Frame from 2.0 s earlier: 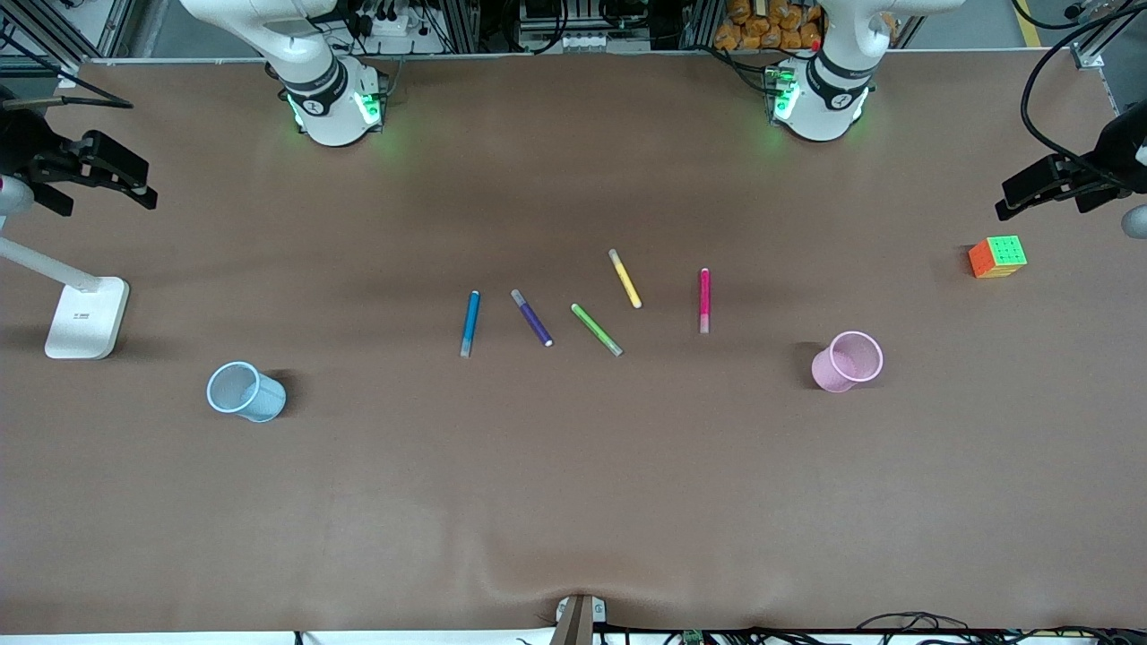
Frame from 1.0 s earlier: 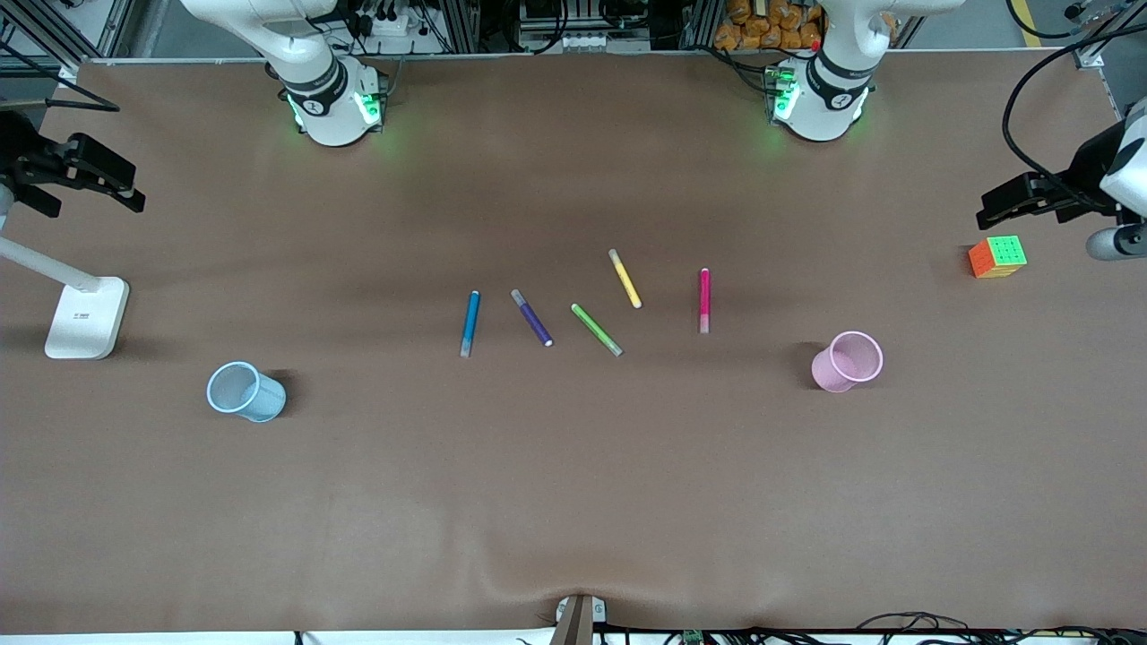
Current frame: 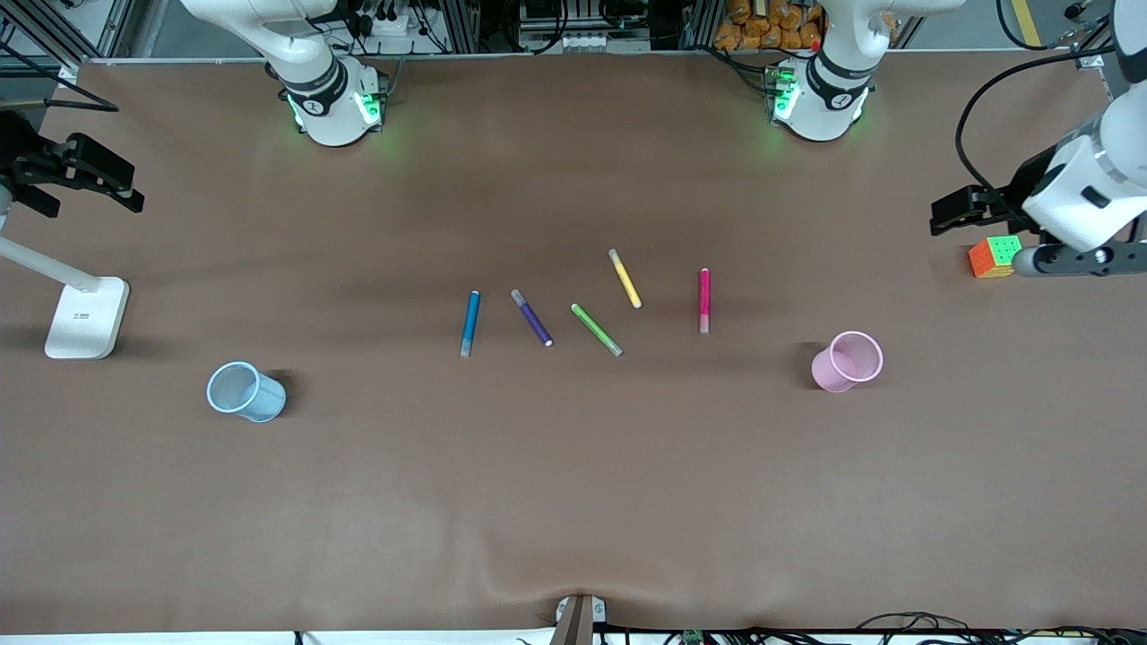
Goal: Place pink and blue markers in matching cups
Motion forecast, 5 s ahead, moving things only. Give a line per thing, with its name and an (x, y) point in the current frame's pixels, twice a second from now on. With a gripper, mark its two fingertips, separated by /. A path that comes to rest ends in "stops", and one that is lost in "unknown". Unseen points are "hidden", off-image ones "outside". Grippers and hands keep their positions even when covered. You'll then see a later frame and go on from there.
robot's left gripper: (936, 232)/(1008, 229) (907, 237)/(974, 236) (848, 246)/(913, 245) (793, 263)/(854, 258) (781, 281)/(840, 275) (733, 290)/(789, 283) (732, 298)/(788, 291) (724, 300)/(778, 294) (710, 303)/(759, 296) (706, 304)/(741, 300) (701, 314)/(729, 313)
robot's right gripper: (61, 211)/(139, 205) (52, 218)/(131, 213) (52, 219)/(131, 214) (52, 218)/(131, 214) (58, 217)/(136, 211) (59, 216)/(138, 211) (62, 216)/(141, 210) (68, 217)/(146, 210) (55, 218)/(134, 212) (20, 215)/(101, 213) (93, 227)/(172, 217)

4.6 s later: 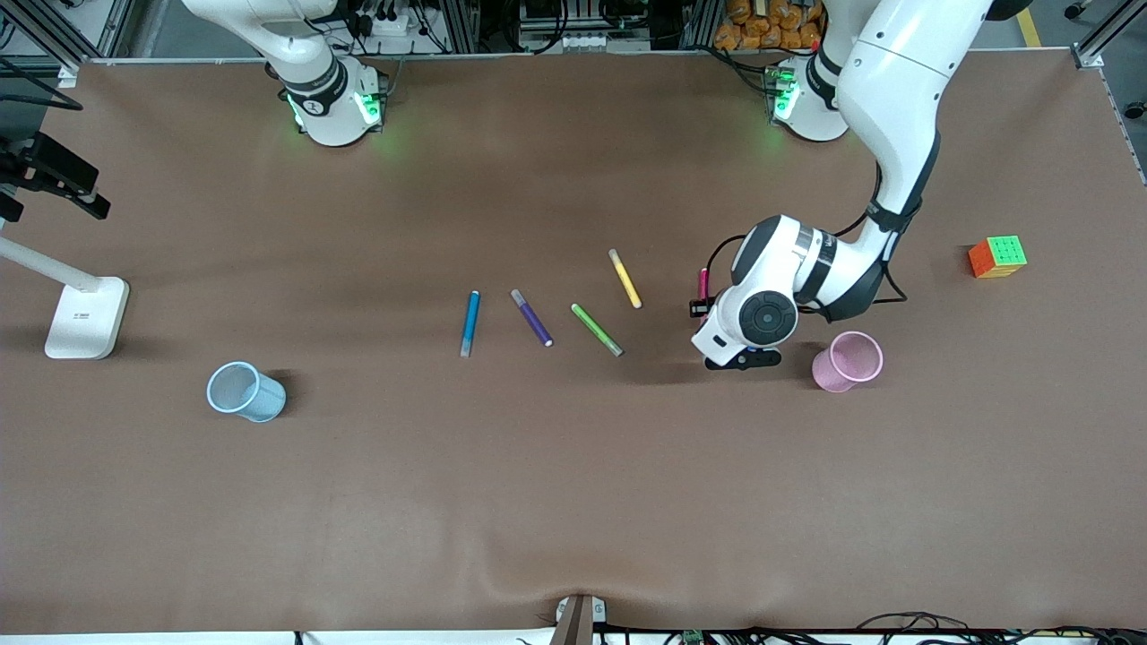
pink marker: (704, 301) (704, 301) (704, 301) (704, 301) (704, 301) (737, 310) (780, 323) (825, 333) (889, 326) (942, 316) (954, 318)
robot's left gripper: (705, 306)/(739, 303) (699, 314)/(727, 313) (696, 311)/(721, 311) (697, 312)/(718, 312) (703, 313)/(711, 313) (703, 327)/(711, 327) (746, 343)/(755, 342) (829, 354)/(839, 351) (904, 346)/(914, 342) (950, 332)/(961, 327) (969, 332)/(980, 326)
robot's right gripper: (24, 215)/(105, 213) (114, 229)/(193, 217) (156, 281)/(231, 268) (176, 306)/(248, 293) (263, 317)/(326, 309) (323, 347)/(378, 340) (367, 350)/(418, 344) (405, 347)/(452, 341) (433, 340)/(479, 335) (442, 337)/(488, 335) (446, 335)/(491, 333)

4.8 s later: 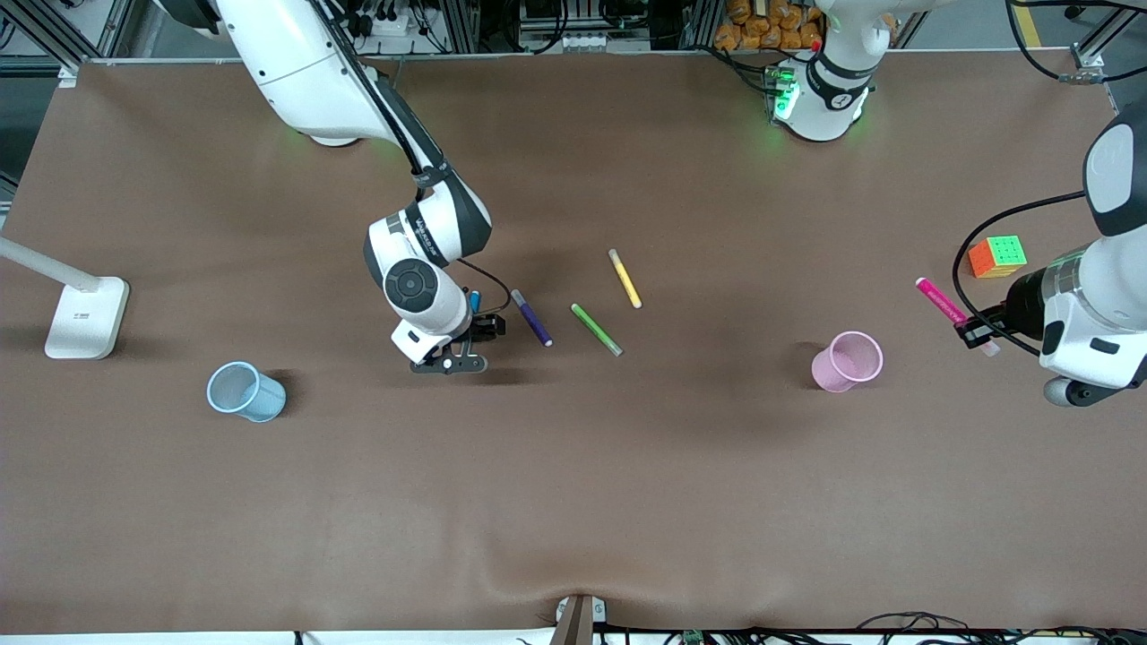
pink marker: (957, 317) (947, 320) (937, 323) (911, 334) (914, 340) (912, 343) hidden hidden hidden hidden hidden
blue marker: (470, 322) (470, 322) (470, 322) (470, 322) (470, 322) (470, 322) (456, 329) (438, 338) (382, 354) (324, 372) (278, 387)
robot's left gripper: (965, 332)/(976, 327) (956, 329)/(966, 322) (950, 337)/(959, 329) (922, 348)/(929, 339) (931, 353)/(938, 344) (927, 355)/(934, 346) (925, 360)/(930, 350) (902, 367)/(907, 357) (885, 374)/(888, 365) (868, 386)/(876, 362) (840, 400)/(861, 351)
robot's right gripper: (447, 335)/(492, 333) (446, 335)/(491, 333) (446, 335)/(491, 333) (447, 346)/(492, 345) (445, 341)/(490, 340) (444, 337)/(488, 336) (460, 341)/(471, 340) (444, 356)/(453, 355) (373, 376)/(382, 374) (322, 389)/(331, 386) (263, 408)/(272, 404)

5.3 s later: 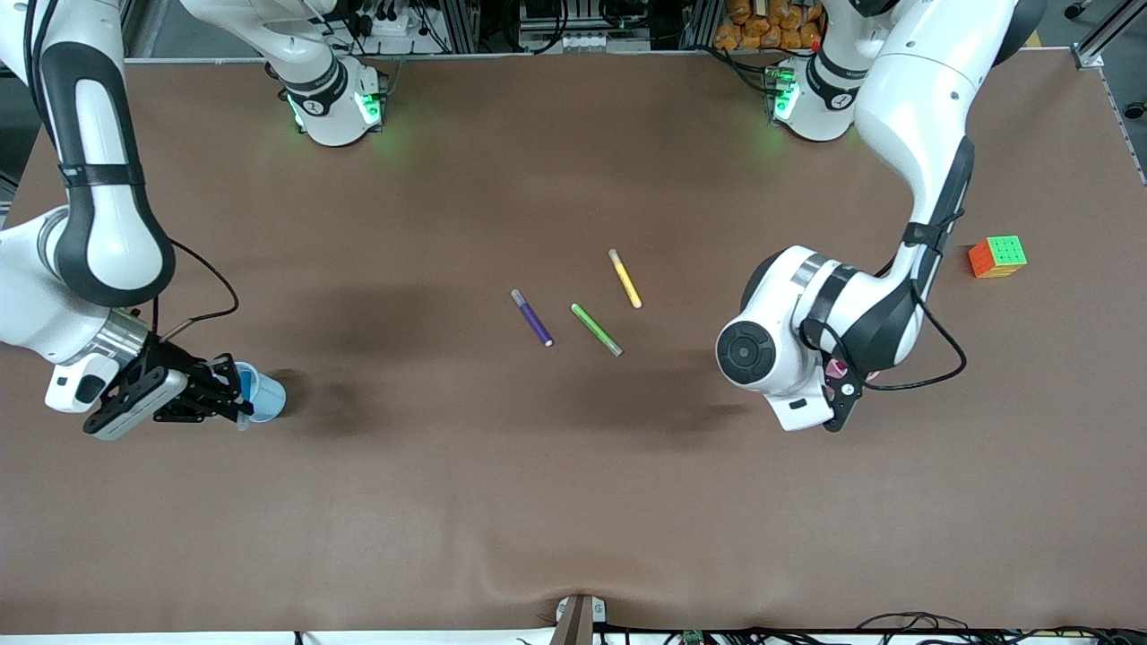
robot's left gripper: (807, 394)/(829, 345) (803, 392)/(832, 344) (837, 372)/(884, 327) (936, 337)/(999, 305) (988, 283)/(1061, 269) (994, 236)/(1066, 226) (971, 229)/(1043, 222) (971, 230)/(1043, 223) (970, 231)/(1043, 224) (969, 229)/(1042, 222) (942, 226)/(1015, 221)
robot's right gripper: (242, 418)/(250, 412) (242, 420)/(250, 414) (235, 422)/(243, 414) (222, 420)/(229, 412) (228, 415)/(234, 406) (238, 405)/(243, 396) (241, 399)/(246, 390) (242, 395)/(247, 386) (239, 398)/(245, 386) (223, 412)/(247, 366) (219, 416)/(247, 368)

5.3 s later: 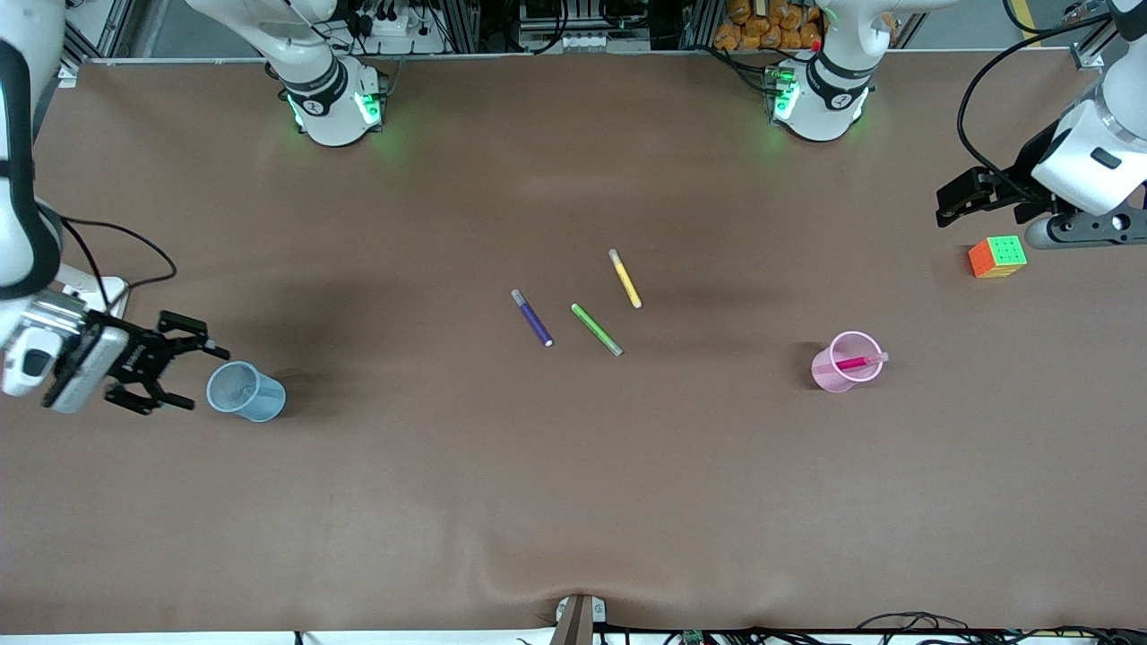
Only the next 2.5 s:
robot's left gripper: (944, 225)/(1016, 220) (950, 222)/(1023, 216) (963, 215)/(1036, 211) (960, 201)/(1034, 197) (969, 197)/(1046, 197) (969, 198)/(1045, 198)
robot's right gripper: (197, 405)/(230, 359) (132, 357)/(178, 318) (115, 314)/(170, 289) (89, 280)/(149, 269) (75, 237)/(136, 239) (61, 230)/(128, 237)

